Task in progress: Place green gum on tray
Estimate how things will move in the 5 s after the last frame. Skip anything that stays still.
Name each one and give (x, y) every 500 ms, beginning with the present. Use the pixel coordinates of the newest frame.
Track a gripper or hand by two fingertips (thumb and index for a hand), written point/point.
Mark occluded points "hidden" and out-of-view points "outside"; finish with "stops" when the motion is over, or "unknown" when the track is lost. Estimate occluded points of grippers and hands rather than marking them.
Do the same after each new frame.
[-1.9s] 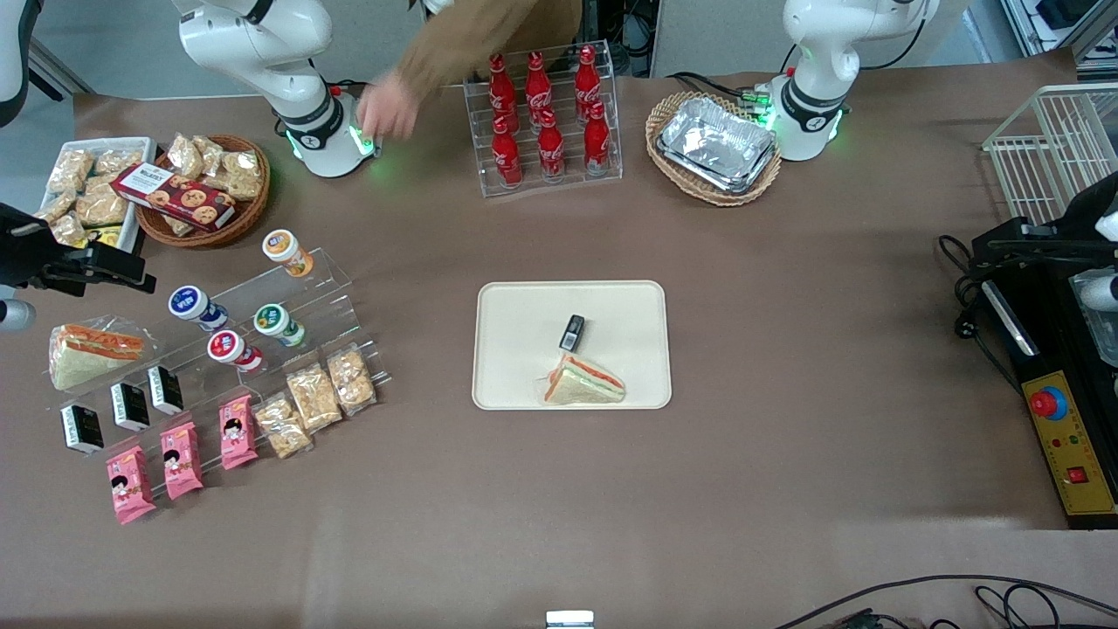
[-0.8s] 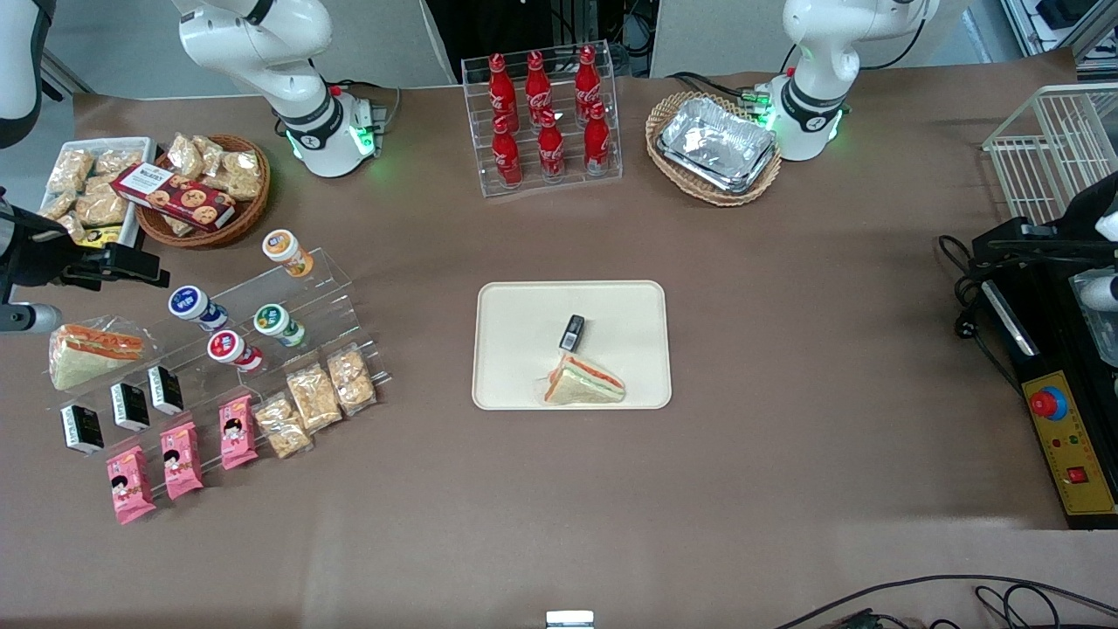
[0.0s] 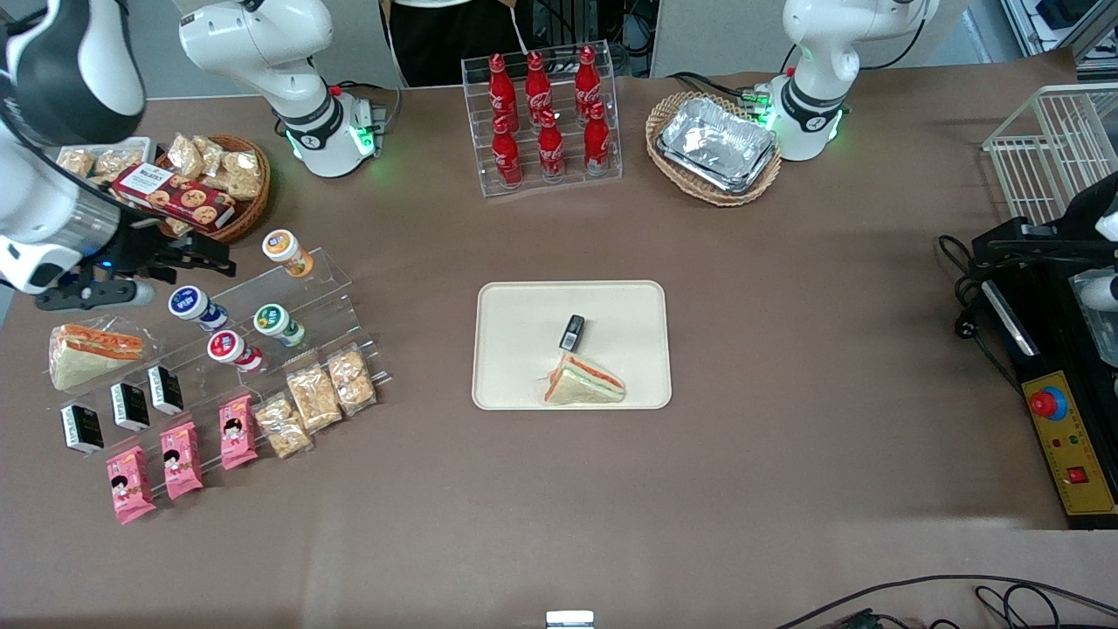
green gum bottle: (278, 323) (278, 323) (278, 323) (278, 323) (278, 323) (278, 323) (276, 323) (253, 316) (230, 309) (213, 280) (322, 259)
gripper: (178, 279)/(232, 271) (229, 299)/(279, 292) (250, 310)/(298, 305) (250, 319)/(299, 314) (255, 323)/(302, 319) (248, 329)/(295, 325) (260, 330)/(290, 327) (255, 330)/(285, 326) (209, 314)/(243, 309) (183, 280)/(220, 273) (288, 252)/(326, 249)

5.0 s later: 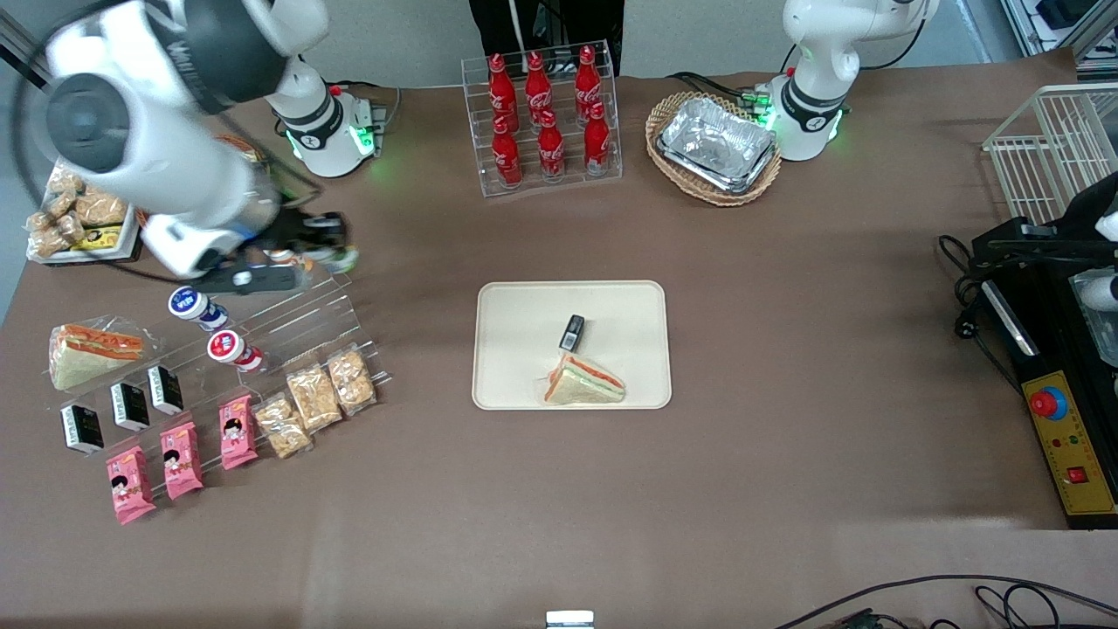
green gum bottle: (332, 257) (429, 268) (454, 284) (478, 301) (501, 316) stops
human hand on the left: outside outside outside outside outside outside outside outside outside (417, 13)/(411, 21) (442, 5)/(436, 12)
human hand on the right: outside outside outside outside outside outside outside (596, 35)/(603, 42) (568, 28)/(579, 34) (584, 15)/(597, 20) (620, 25)/(629, 30)
gripper: (301, 248)/(339, 246) (409, 262)/(444, 263) (470, 284)/(501, 287) (484, 302)/(513, 305) (487, 312)/(515, 316) (488, 315)/(515, 319) (490, 314)/(518, 317) (481, 314)/(525, 319) (423, 321)/(472, 324) (298, 313)/(352, 308) (195, 305)/(254, 295)

